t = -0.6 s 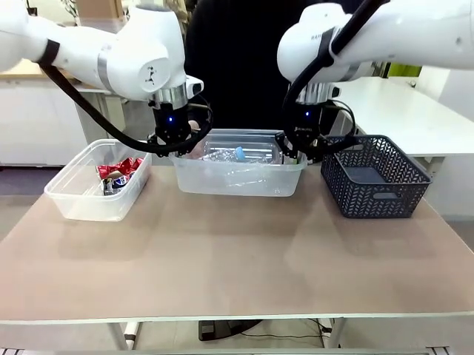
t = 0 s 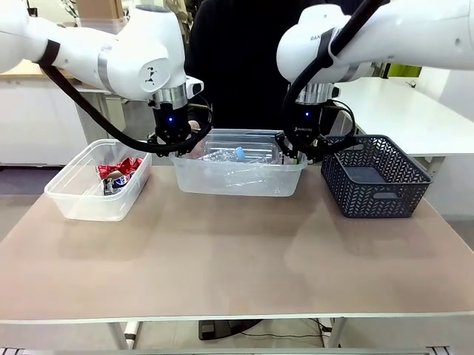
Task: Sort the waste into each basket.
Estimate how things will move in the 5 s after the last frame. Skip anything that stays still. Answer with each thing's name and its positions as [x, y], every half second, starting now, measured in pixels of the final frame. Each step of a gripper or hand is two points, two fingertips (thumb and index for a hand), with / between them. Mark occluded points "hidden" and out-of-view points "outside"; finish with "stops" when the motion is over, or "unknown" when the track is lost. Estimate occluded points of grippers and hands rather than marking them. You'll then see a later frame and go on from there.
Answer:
clear plastic bin with bottles: [238, 164] [240, 164] [241, 163] [243, 163] [246, 164] [248, 160] [241, 160] [227, 165] [213, 170] [198, 175] [184, 179]
hand on the left: [197, 132]/[199, 153] [199, 132]/[200, 154] [200, 133]/[202, 154] [202, 133]/[205, 155] [205, 133]/[207, 156] [206, 130]/[210, 152] [207, 130]/[212, 151] [209, 135]/[213, 154] [211, 140]/[215, 157] [213, 145]/[216, 160] [215, 150]/[217, 163]
hand on the right: [289, 132]/[292, 154] [290, 132]/[294, 154] [291, 132]/[295, 154] [292, 133]/[297, 155] [293, 134]/[299, 155] [296, 130]/[303, 151] [301, 124]/[306, 144] [306, 119]/[308, 135] [311, 113]/[311, 127] [316, 108]/[313, 118] [321, 103]/[316, 110]
robot's left gripper: [181, 164]/[177, 165] [189, 161]/[174, 162] [195, 143]/[164, 146] [198, 144]/[165, 147] [200, 143]/[167, 147] [207, 133]/[174, 139] [210, 112]/[176, 128] [210, 112]/[176, 128] [215, 102]/[183, 125] [148, 6]/[144, 61] [86, 77]/[87, 130]
robot's right gripper: [297, 171]/[294, 171] [301, 165]/[291, 164] [311, 145]/[285, 140] [326, 151]/[292, 145] [321, 144]/[287, 137] [314, 136]/[282, 120] [385, 115]/[380, 61] [423, 134]/[430, 84] [427, 127]/[436, 74] stops

